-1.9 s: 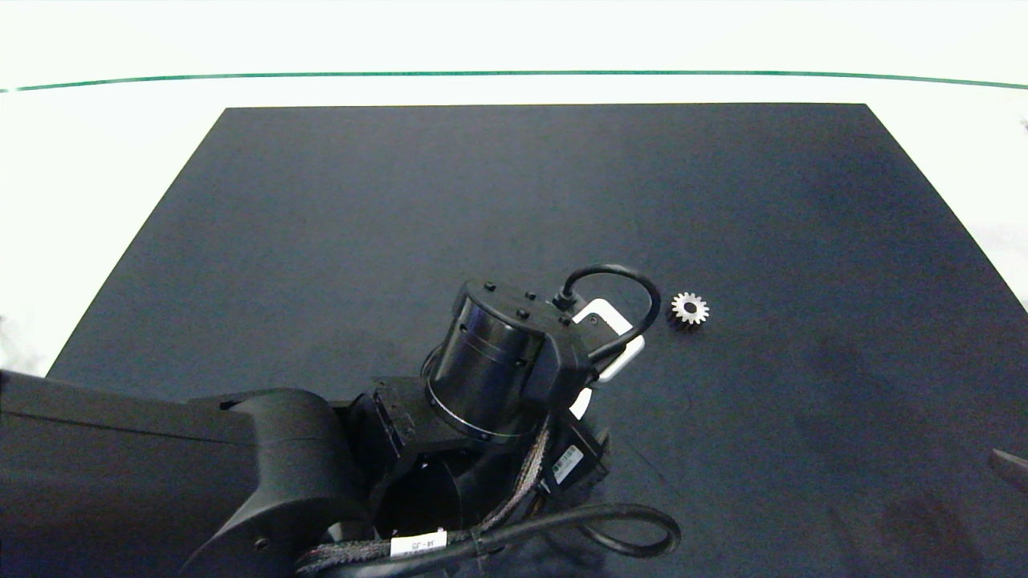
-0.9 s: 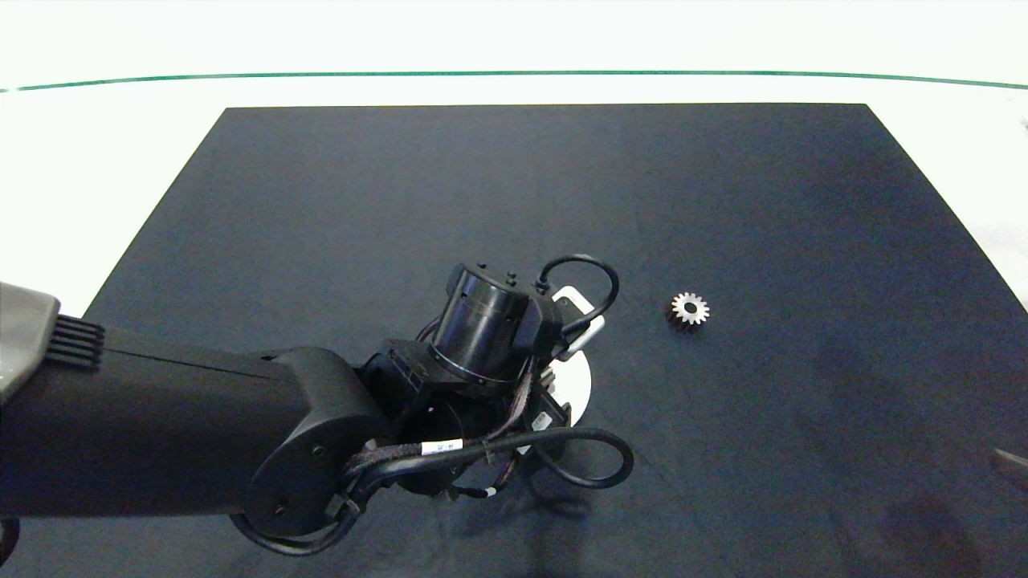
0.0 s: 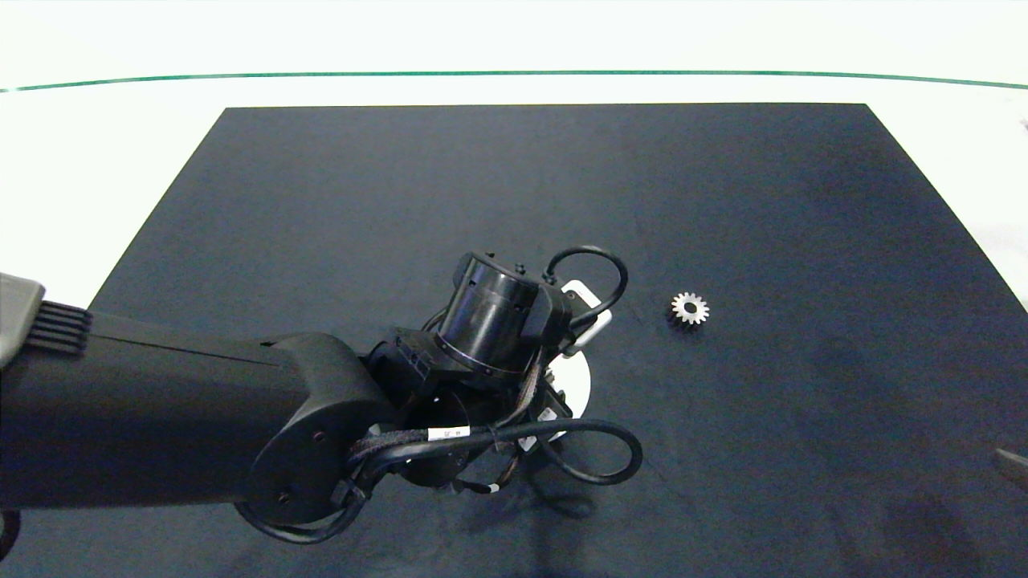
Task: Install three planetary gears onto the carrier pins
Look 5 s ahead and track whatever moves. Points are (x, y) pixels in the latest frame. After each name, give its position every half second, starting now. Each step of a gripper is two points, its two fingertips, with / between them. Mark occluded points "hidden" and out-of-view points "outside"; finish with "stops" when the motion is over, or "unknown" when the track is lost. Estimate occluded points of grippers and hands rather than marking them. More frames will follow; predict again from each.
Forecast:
robot's left gripper: (516, 347)/(552, 391) (529, 359)/(556, 391) (537, 369)/(555, 390) (541, 367)/(556, 386) (539, 363)/(555, 381) (543, 372)/(559, 391) (524, 344)/(585, 418) (530, 346)/(591, 422) (527, 354)/(585, 430) (518, 343)/(575, 424) (525, 345)/(582, 425)

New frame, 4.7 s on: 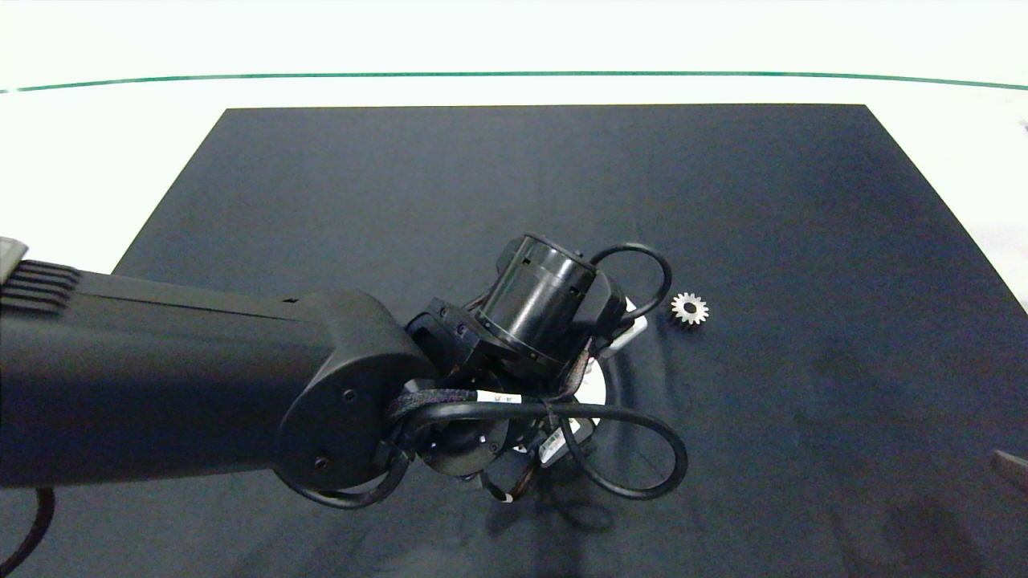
robot's left gripper: (523, 342)/(581, 422) (527, 344)/(582, 424) (529, 346)/(583, 425) (534, 349)/(582, 420) (524, 348)/(563, 405) (528, 355)/(559, 400) (535, 365)/(558, 399) (539, 371)/(554, 392) (538, 375)/(548, 390) (540, 358)/(550, 373) (536, 327)/(551, 338)

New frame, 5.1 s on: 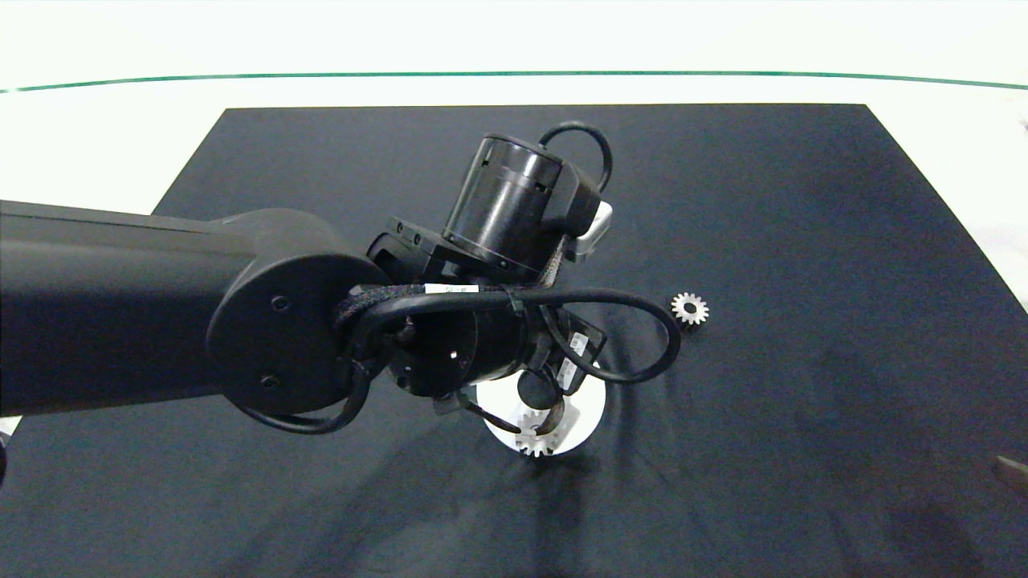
small silver gear: hidden (556, 298) (509, 305) (446, 311) (421, 341) (415, 350) (419, 343) (438, 348) (469, 347) (501, 344) (512, 342)
robot's left gripper: (550, 320)/(566, 330) (547, 296)/(564, 303) (503, 299)/(519, 305) (444, 300)/(458, 306) (418, 335)/(431, 343) (412, 349)/(424, 358) (414, 338)/(426, 347) (423, 338)/(437, 348) (471, 346)/(486, 357) (498, 347)/(512, 358) (511, 339)/(526, 350)

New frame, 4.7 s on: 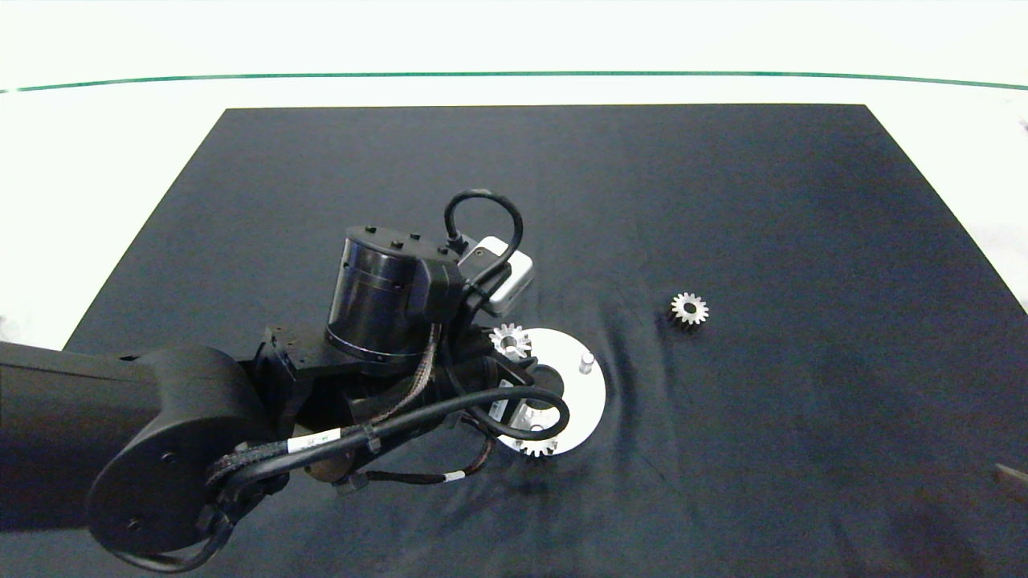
robot's left gripper: (505, 342)/(520, 353) (510, 339)/(524, 350) (502, 332)/(515, 343) (495, 337)/(509, 347) (494, 343)/(507, 353) (499, 344)/(512, 355) (472, 324)/(539, 378) (456, 299)/(528, 353) (347, 242)/(439, 283) (224, 198)/(335, 224) (170, 178)/(289, 202)
robot's right gripper: (1008, 466)/outside (1008, 465)/outside (1008, 465)/outside (1008, 465)/outside (1009, 465)/outside (1009, 466)/outside (1008, 467)/outside (1010, 463)/outside (961, 373)/outside (852, 344)/(944, 331) (776, 327)/(856, 306)

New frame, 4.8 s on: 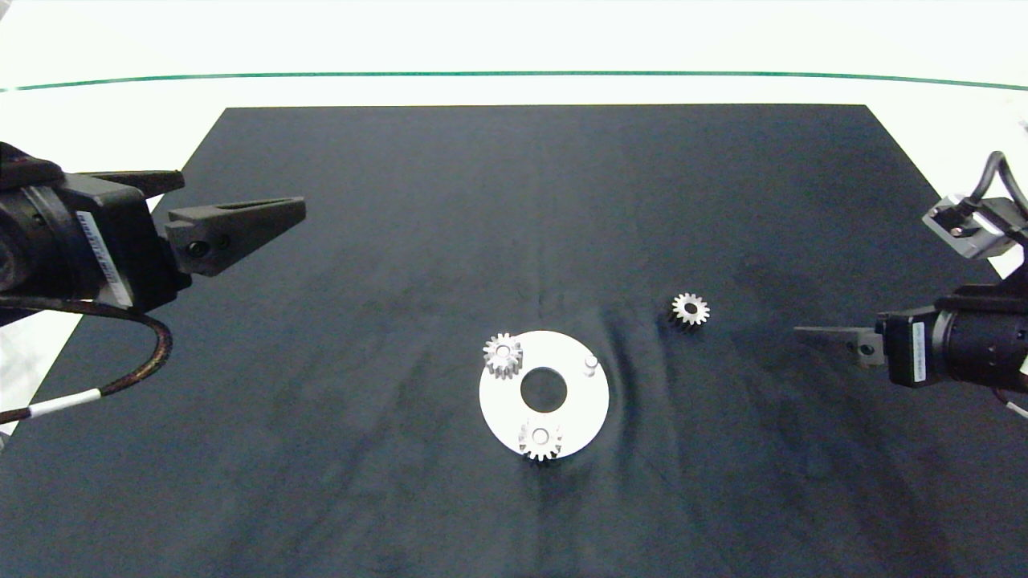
robot's left gripper: (185, 184)/(302, 209) (153, 183)/(274, 207) (142, 188)/(260, 212) (129, 199)/(246, 221) (123, 199)/(241, 222) (123, 200)/(242, 222) (121, 201)/(239, 223) (120, 203)/(238, 225) (121, 205)/(239, 227) (122, 206)/(240, 228) (134, 222)/(248, 246)
robot's right gripper: (804, 329)/(888, 315) (732, 337)/(804, 312) (690, 336)/(758, 307) (665, 324)/(730, 294) (657, 323)/(719, 295) (663, 320)/(715, 297) (668, 314)/(710, 295) (673, 315)/(705, 300) (679, 315)/(702, 304) (685, 315)/(697, 310) (688, 328)/(699, 322)

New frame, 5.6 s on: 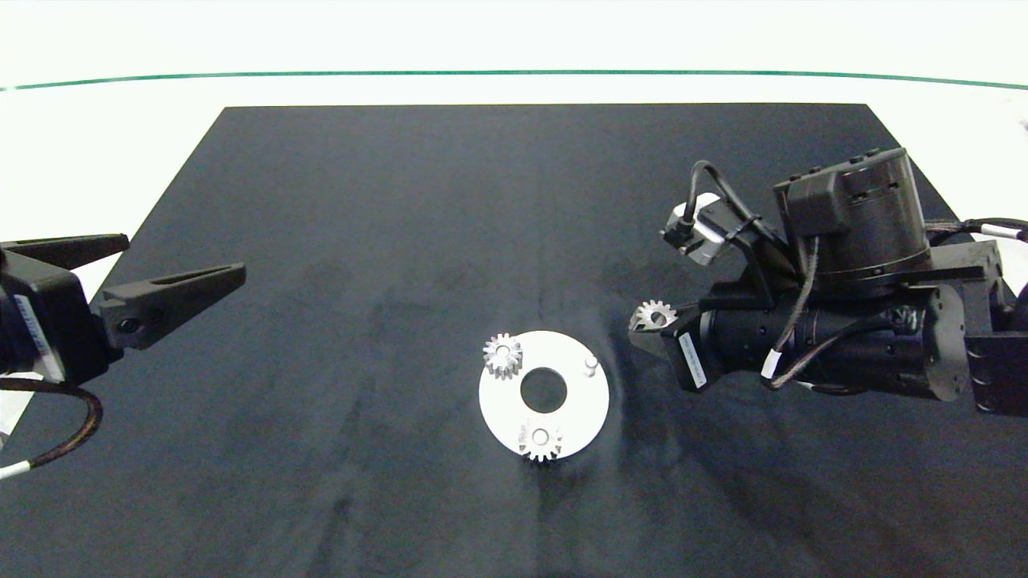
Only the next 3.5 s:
small silver gear: (654, 321) (625, 330) (605, 351) (598, 351) (587, 356) (584, 363) (584, 371) (583, 374)
robot's left gripper: (127, 245)/(241, 273) (122, 241)/(236, 269) (120, 238)/(235, 267) (122, 240)/(236, 269) (124, 241)/(238, 271) (124, 241)/(237, 270) (125, 242)/(238, 271) (97, 253)/(213, 285)
robot's right gripper: (650, 322)/(662, 315) (621, 332)/(633, 324) (604, 353)/(615, 345) (596, 354)/(607, 346) (579, 359)/(591, 351) (582, 368)/(592, 359) (555, 391)/(621, 337) (589, 371)/(663, 323)

